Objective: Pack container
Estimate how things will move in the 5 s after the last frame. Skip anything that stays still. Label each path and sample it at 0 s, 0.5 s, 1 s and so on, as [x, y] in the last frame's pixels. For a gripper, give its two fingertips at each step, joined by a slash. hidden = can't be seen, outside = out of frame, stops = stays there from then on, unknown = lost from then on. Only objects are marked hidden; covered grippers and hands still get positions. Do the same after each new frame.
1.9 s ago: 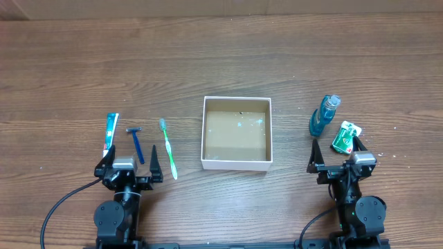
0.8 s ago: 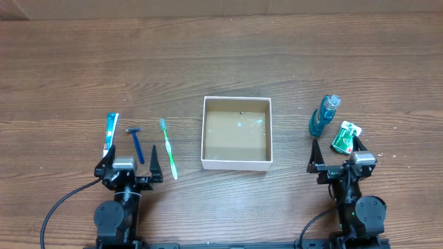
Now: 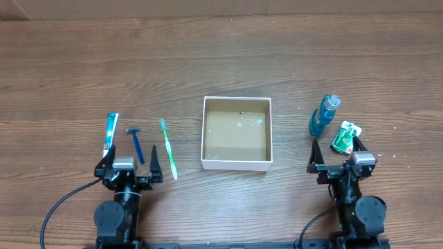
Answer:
blue mouthwash bottle: [323, 116] [323, 116] [323, 116] [323, 116] [323, 116] [323, 116] [282, 101] [235, 111] [221, 118] stops
robot's left gripper: [115, 147]/[153, 147] [119, 148]/[155, 147] [108, 135]/[148, 132] [113, 130]/[152, 125] [113, 131]/[152, 125] [113, 131]/[152, 125] [113, 131]/[152, 125] [113, 133]/[152, 127] [114, 135]/[153, 129] stops
robot's right gripper: [316, 141]/[353, 138] [317, 140]/[351, 140] [325, 89]/[363, 94] [322, 79]/[358, 88] [312, 107]/[344, 115] [322, 110]/[333, 112] [292, 88]/[306, 87] [227, 106]/[240, 105] [216, 114]/[228, 114] [201, 117]/[223, 112] [325, 34]/[365, 54]

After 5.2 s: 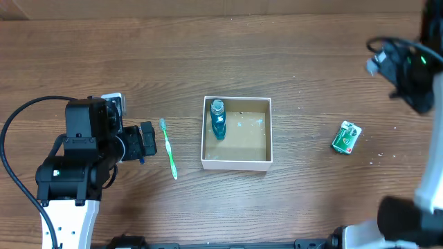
green soap packet: [346, 137] [346, 137] [346, 138] [334, 139] [277, 129] [249, 128] [254, 127] stops
green toothbrush: [168, 148] [168, 148] [168, 148] [168, 148] [168, 148] [168, 148] [168, 148] [168, 148] [169, 139] [180, 131] [234, 140]
robot's left gripper: [114, 138]/[153, 132] [114, 138]/[153, 132] [114, 138]/[153, 132] [114, 138]/[153, 132] [114, 138]/[153, 132] [114, 138]/[153, 132] [115, 137]/[154, 132] [151, 153]/[183, 146] [168, 153]/[170, 153] [181, 114]/[183, 114] [235, 135]/[237, 137]
robot's right gripper: [373, 71]/[408, 98] [339, 128]/[367, 147] [331, 135]/[360, 151] [337, 141]/[350, 149] [251, 114]/[268, 113] [235, 125]/[259, 124] [299, 82]/[335, 91] [315, 104]/[350, 115] [315, 104]/[350, 116] [314, 103]/[350, 114] [342, 100]/[373, 121]

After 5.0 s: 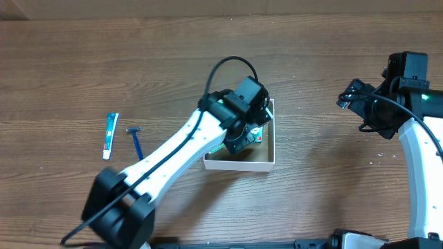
green toothbrush: [234, 140] [245, 153] stops
blue razor: [136, 145] [136, 145] [136, 145] [136, 145] [136, 145] hidden hidden [251, 161] stops
teal toothpaste tube: [110, 136] [110, 136] [110, 136] [110, 136] [110, 136] [110, 136] [110, 136] [110, 136] [110, 136] [111, 133] [120, 118]
robot's left gripper: [235, 135]/[237, 137] [226, 122]/[243, 138] [109, 132]/[135, 122] [130, 156]/[148, 149] [139, 145]/[141, 145] [238, 136]/[239, 137] [211, 115]/[231, 133] [68, 140]/[103, 123] [92, 138]/[119, 126] [109, 142]/[110, 142] [134, 110]/[135, 110]

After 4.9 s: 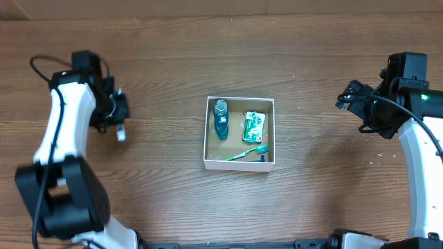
teal toothpaste tube: [120, 118] hidden hidden [233, 151] stops
robot's left gripper: [119, 124]/[120, 124] [222, 130]/[223, 131] [223, 137]/[233, 147] [155, 100]/[192, 113] [88, 102]/[130, 95] [78, 164]/[126, 158] [87, 168]/[132, 163] stops
robot's right gripper: [341, 101]/[372, 121] [341, 100]/[372, 120] [341, 100]/[372, 120] [312, 90]/[347, 101] [295, 81]/[330, 88] [308, 122]/[344, 133] [310, 139]/[346, 150] [334, 135]/[371, 144] [317, 137]/[353, 134] [315, 140]/[351, 139] [315, 140]/[351, 139]

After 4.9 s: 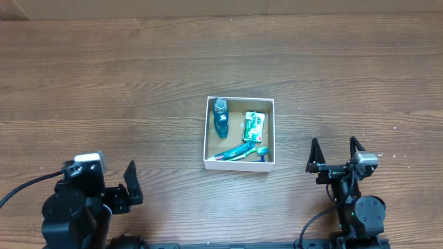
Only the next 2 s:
robot's left gripper: [88, 168]/[133, 163] [98, 166]/[139, 161] [109, 149]/[146, 145] stops

